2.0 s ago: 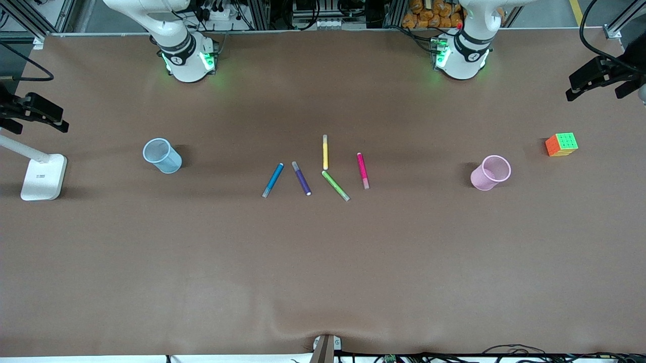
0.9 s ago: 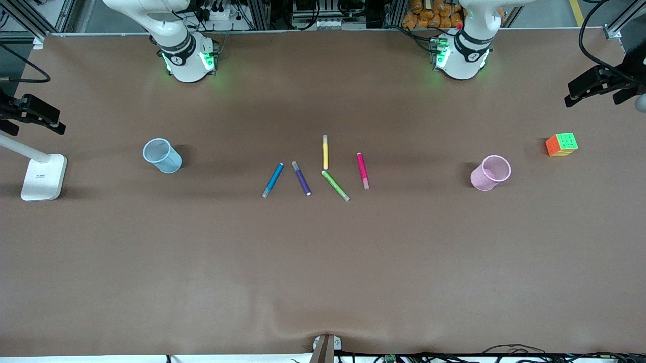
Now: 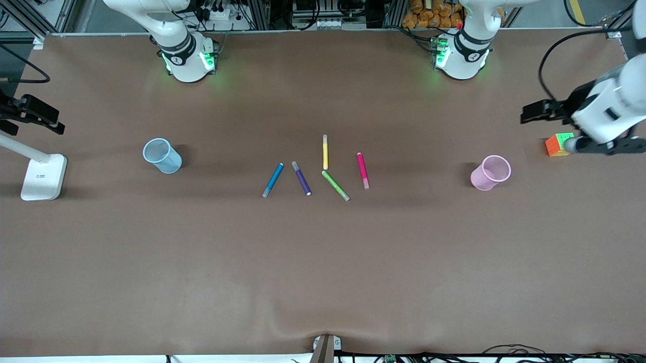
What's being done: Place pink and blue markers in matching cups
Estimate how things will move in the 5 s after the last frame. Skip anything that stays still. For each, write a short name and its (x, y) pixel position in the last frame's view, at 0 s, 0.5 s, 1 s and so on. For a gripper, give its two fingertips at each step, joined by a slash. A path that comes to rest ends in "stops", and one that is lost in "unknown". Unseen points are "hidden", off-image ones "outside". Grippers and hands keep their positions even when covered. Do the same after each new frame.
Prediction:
pink marker: (362, 170) (362, 170) (362, 170) (362, 170) (362, 170) (362, 170) (362, 170) (362, 170) (362, 170) (361, 170) (376, 185)
robot's left gripper: (523, 123)/(561, 123) (488, 138)/(524, 140) (455, 141)/(488, 146) (409, 151)/(441, 149) (376, 170)/(405, 168) (356, 177)/(382, 172) (352, 184)/(376, 177) (358, 183)/(378, 177) (360, 181)/(373, 177) (357, 179)/(365, 177) (375, 196)/(380, 194)
robot's right gripper: (18, 132)/(61, 130) (20, 134)/(63, 133) (49, 156)/(87, 155) (83, 167)/(118, 167) (143, 177)/(173, 185) (194, 182)/(220, 194) (230, 187)/(253, 200) (246, 188)/(265, 199) (255, 190)/(268, 198) (258, 190)/(269, 197) (260, 191)/(269, 196)

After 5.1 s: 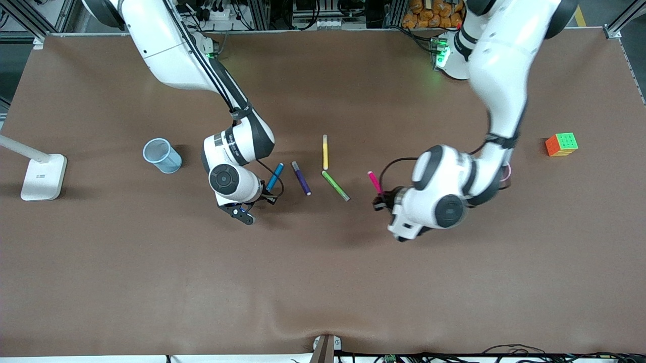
blue marker: (274, 179) (275, 180) (234, 178) (192, 176) (160, 169) (152, 158) (154, 158) (155, 158) (163, 160) stops
pink marker: (378, 188) (421, 189) (454, 183) (487, 177) (509, 172) (508, 174) (504, 178) (495, 176) stops
robot's left gripper: (381, 198)/(386, 196) (426, 201)/(432, 198) (475, 202)/(481, 200) (506, 183)/(512, 181) (509, 177)/(515, 176) (508, 179)/(514, 178) (506, 185)/(512, 185) (498, 188)/(521, 186) (507, 182)/(541, 179) (526, 150)/(564, 146) (552, 131)/(595, 128)
robot's right gripper: (261, 192)/(269, 196) (263, 193)/(267, 195) (254, 195)/(259, 196) (195, 203)/(200, 202) (154, 183)/(158, 181) (152, 170)/(155, 166) (155, 167)/(157, 163) (155, 166)/(157, 162) (152, 170)/(160, 154) (129, 178)/(142, 158) (81, 174)/(105, 165)

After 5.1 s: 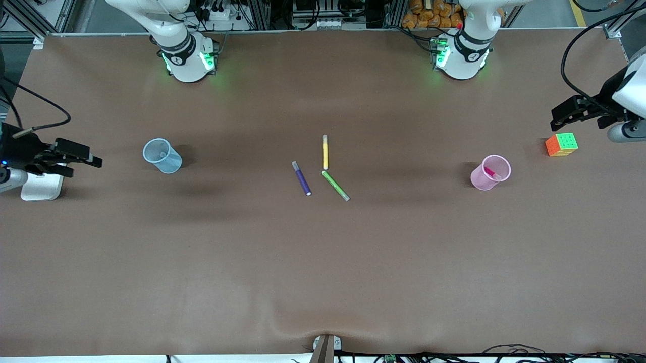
robot's left gripper: (554, 131)/(598, 128) (558, 115)/(602, 111) (560, 114)/(605, 111) (566, 110)/(611, 106) (567, 106)/(611, 102) (565, 104)/(609, 100) (552, 97)/(597, 94) (543, 99)/(587, 95) (544, 99)/(588, 95) stops
robot's right gripper: (74, 173)/(100, 164) (35, 156)/(74, 154) (29, 137)/(70, 139) (36, 125)/(77, 127) (23, 123)/(67, 122) stops

